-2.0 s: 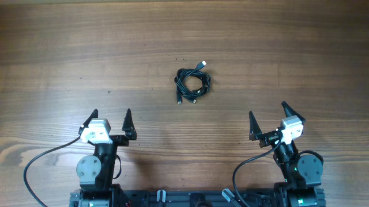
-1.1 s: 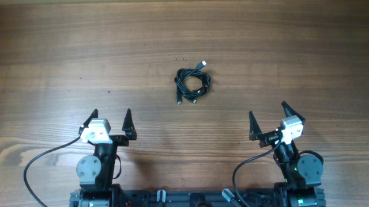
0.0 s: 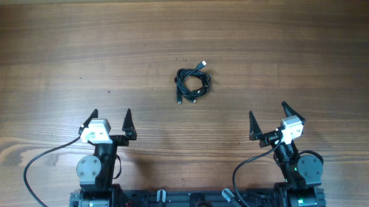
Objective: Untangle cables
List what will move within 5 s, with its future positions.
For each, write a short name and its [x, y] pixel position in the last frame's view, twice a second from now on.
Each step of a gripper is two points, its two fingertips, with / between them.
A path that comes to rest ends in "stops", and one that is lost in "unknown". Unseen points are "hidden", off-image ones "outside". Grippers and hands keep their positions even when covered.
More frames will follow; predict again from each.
robot's left gripper: [97, 110]/[127, 109] [97, 110]/[127, 109] [97, 110]/[127, 109] [97, 110]/[127, 109] [97, 110]/[127, 109] [97, 110]/[127, 109] [97, 110]/[127, 109] [97, 110]/[127, 109] [96, 108]/[127, 108] [101, 99]/[133, 104] [124, 65]/[151, 68]
robot's right gripper: [250, 112]/[281, 103] [250, 112]/[281, 103] [250, 112]/[281, 103] [250, 112]/[281, 103] [250, 112]/[281, 103] [250, 112]/[281, 103] [250, 112]/[281, 103] [250, 112]/[281, 103] [246, 116]/[276, 103] [247, 112]/[278, 95] [232, 103]/[253, 88]

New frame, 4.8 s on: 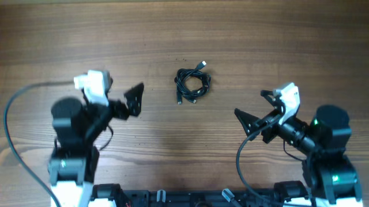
black cable bundle: [193, 83] [193, 83] [193, 82] [194, 81] [195, 79] [193, 68] [193, 52] [207, 42] [213, 42] [202, 44] [187, 46]
robot's left gripper: [112, 79]/[141, 84] [155, 60]/[178, 68] [160, 73]/[177, 68] [177, 82]/[184, 78] [181, 81]/[182, 80] [188, 58]/[188, 58] [184, 46]/[184, 46] [200, 45]/[201, 44] [208, 49]/[208, 49] [204, 59]/[204, 58] [175, 46]/[175, 45]
robot's right gripper: [236, 111]/[260, 93] [226, 80]/[246, 71] [221, 71]/[240, 71] [222, 71]/[240, 72] [222, 71]/[240, 73] [220, 62]/[235, 60] [244, 54]/[253, 48] [217, 53]/[225, 45] [202, 37]/[208, 34] [207, 50]/[209, 50] [234, 67]/[234, 67]

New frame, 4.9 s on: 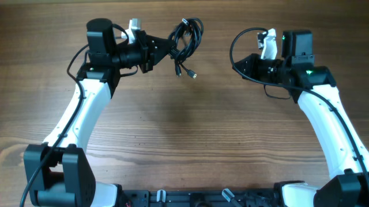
black cable bundle: [186, 44] [193, 64] [196, 70] [202, 82] [203, 89] [202, 91] [206, 93] [208, 93] [209, 93] [210, 92] [212, 89]
robot's left gripper: [174, 46]/[174, 45] [176, 58]/[177, 58] [185, 59]/[186, 59] [190, 75]/[190, 75] [190, 75]/[191, 75] [191, 78]/[192, 79] [189, 76]/[194, 79] [184, 74]/[190, 74] [187, 93]/[193, 91] [191, 96]/[199, 93] [201, 92]/[202, 92]
robot's right gripper: [234, 67]/[234, 67] [223, 66]/[230, 64] [215, 66]/[225, 60] [203, 70]/[215, 62] [208, 75]/[217, 68] [205, 77]/[208, 73] [208, 74]/[208, 73] [218, 71]/[219, 71] [235, 63]/[247, 66] stops

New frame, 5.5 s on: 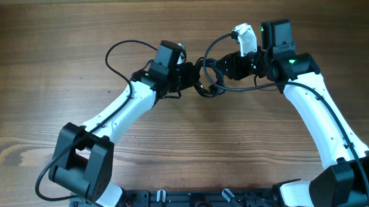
black cable bundle: [209, 78] [207, 82] [204, 86] [204, 85] [209, 86] [201, 81] [184, 75] [210, 62] [210, 63] [212, 63] [214, 62]
robot's left gripper: [197, 77]/[198, 77] [200, 80]/[201, 80] [194, 81]/[194, 81] [193, 81]/[193, 80] [195, 80]/[196, 80] [193, 72]/[194, 71] [167, 75]/[168, 74] [192, 56]/[193, 55] [198, 57]/[198, 57] [198, 57]/[198, 57] [198, 60]/[198, 60]
robot's right gripper: [217, 64]/[227, 60] [208, 68]/[215, 64] [204, 77]/[211, 72] [204, 78]/[207, 76] [213, 78]/[214, 77] [214, 72]/[215, 70] [253, 56]/[254, 56] [233, 56]/[240, 56] [226, 54]/[231, 52] [215, 64]/[215, 64] [252, 33]/[252, 33]

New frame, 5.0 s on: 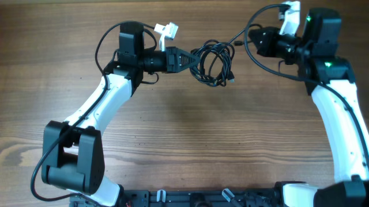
black cable bundle: [214, 62] [213, 64] [214, 68] [214, 66] [217, 61] [218, 62] [215, 64] [213, 62] [210, 60] [210, 57] [209, 54]
robot's left gripper: [198, 60]/[198, 60] [198, 61]/[198, 61] [200, 62]/[200, 62] [200, 62]/[200, 62] [201, 62]/[201, 62] [201, 62]/[201, 62] [194, 69]/[195, 69] [192, 58]/[192, 58] [200, 57]/[200, 57] [197, 54]/[197, 54] [197, 54]/[197, 54]
robot's right gripper: [252, 33]/[252, 33] [248, 36]/[264, 36] [236, 50]/[247, 44] [226, 53]/[226, 53] [252, 32]/[252, 32] [254, 17]/[259, 15] [228, 35]/[248, 31] [209, 53]/[215, 55] [199, 52]/[207, 54] [197, 49]/[201, 49] [197, 51]/[198, 51]

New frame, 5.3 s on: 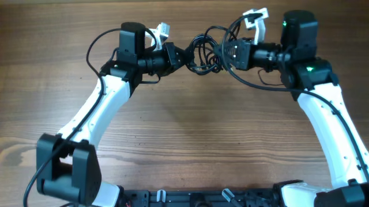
black cable bundle: [209, 52] [208, 58] [201, 58] [199, 58] [200, 52] [199, 48] [194, 44] [190, 43] [190, 60] [187, 77] [184, 94]
robot's left gripper: [190, 57]/[191, 57] [185, 64]/[185, 64] [186, 62]/[187, 62] [188, 52]/[188, 52] [185, 49]/[185, 49] [185, 49]/[185, 49] [181, 47]/[181, 47] [181, 47]/[181, 46] [167, 71]/[167, 71] [151, 73]/[152, 73] [159, 79]/[159, 79]
robot's right gripper: [216, 49]/[216, 48] [228, 54]/[228, 54] [204, 59]/[205, 59] [189, 63]/[210, 60] [207, 58]/[229, 61] [214, 47]/[224, 52] [206, 49]/[211, 52] [197, 47]/[198, 47] [216, 76]/[216, 76] [240, 58]/[241, 58] [225, 53]/[246, 54]

